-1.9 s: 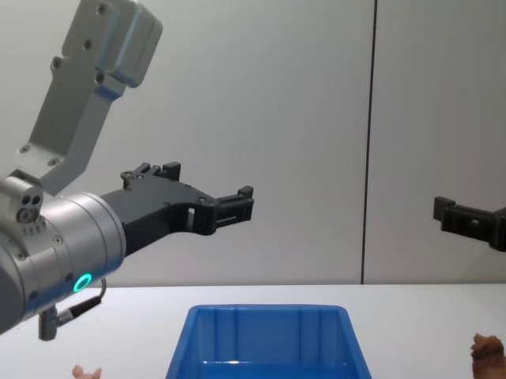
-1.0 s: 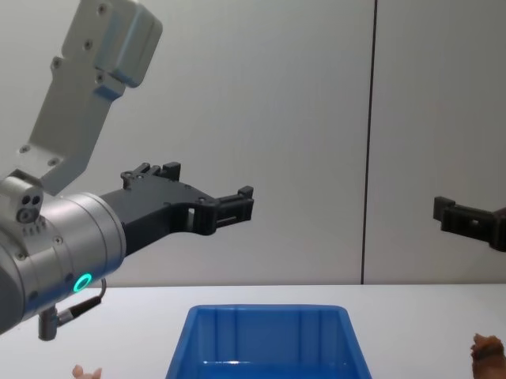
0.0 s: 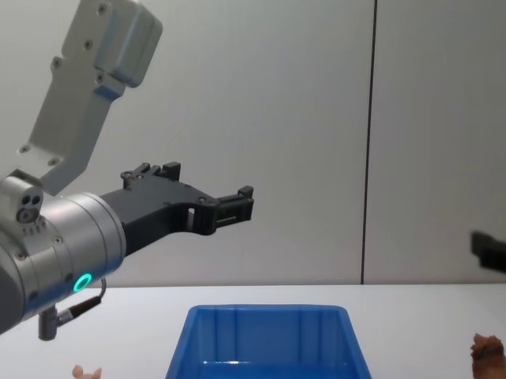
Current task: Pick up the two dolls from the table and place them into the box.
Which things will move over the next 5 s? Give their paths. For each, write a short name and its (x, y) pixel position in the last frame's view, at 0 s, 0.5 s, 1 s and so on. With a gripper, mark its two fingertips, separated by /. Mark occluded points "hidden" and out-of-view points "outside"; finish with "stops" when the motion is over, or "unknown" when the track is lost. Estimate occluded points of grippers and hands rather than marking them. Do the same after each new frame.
brown toy lion: (492, 370) (492, 370) (492, 370) (492, 370) (489, 368) (483, 367) (481, 353) (479, 291) (445, 231) (385, 237) (312, 298)
robot's right gripper: (479, 241)/outside outside (504, 352)/outside outside outside outside outside (474, 322)/(494, 317) (434, 256)/(453, 250) (375, 265)/(393, 260) (312, 323)/(330, 317)

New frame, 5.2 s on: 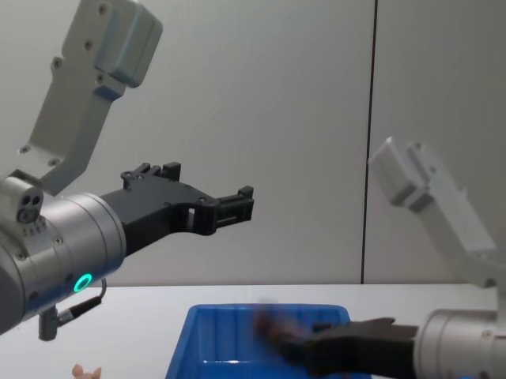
small round blue toy: hidden hidden hidden hidden hidden hidden hidden hidden hidden (417, 375) (401, 301)
robot's right gripper: (290, 344)/(318, 334) (257, 366)/(316, 347) (297, 293)/(361, 278) (397, 275)/(460, 261) (446, 351)/outside outside/(492, 363) outside outside outside outside (383, 304)/(401, 295)

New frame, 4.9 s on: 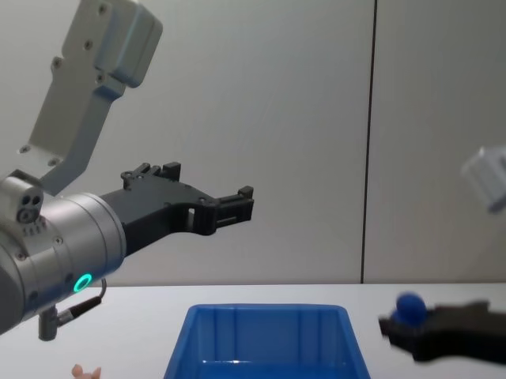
small round blue toy: (410, 313) (365, 253) (334, 295) hidden hidden hidden hidden hidden hidden hidden hidden
robot's left gripper: (176, 168)/(245, 191) (176, 169)/(245, 191) (176, 168)/(245, 191) (176, 168)/(245, 191) (176, 168)/(245, 191) (176, 168)/(245, 191) (176, 169)/(245, 191) (143, 189)/(212, 211) (79, 251)/(153, 270) (30, 336)/(106, 354) outside
robot's right gripper: (391, 328)/(410, 319) (349, 266)/(363, 260) (322, 314)/(332, 309) (300, 368)/(330, 349) (285, 344)/(336, 315) (306, 257)/(358, 243) (347, 254)/(400, 252) (390, 290)/(445, 301) (432, 337)/(491, 360) (448, 358)/outside (453, 363)/outside

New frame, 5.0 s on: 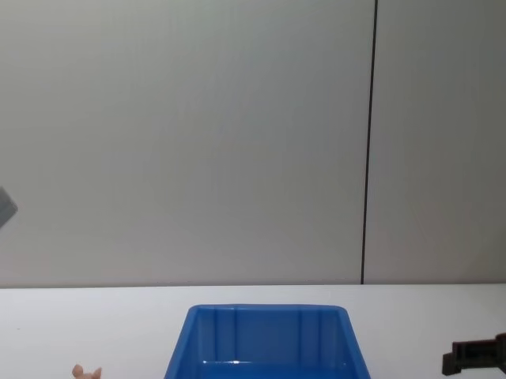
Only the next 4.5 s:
pink toy pig: (85, 377) (75, 377) (64, 377) (61, 362) (77, 307) (120, 268) (181, 241) (271, 346) (294, 372) (295, 371)
robot's left gripper: outside outside outside outside (74, 332)/(98, 338) (127, 275)/(149, 281) (189, 257)/(209, 261) (255, 259)/(279, 262) (309, 265)/(339, 265) (308, 258)/(339, 258)

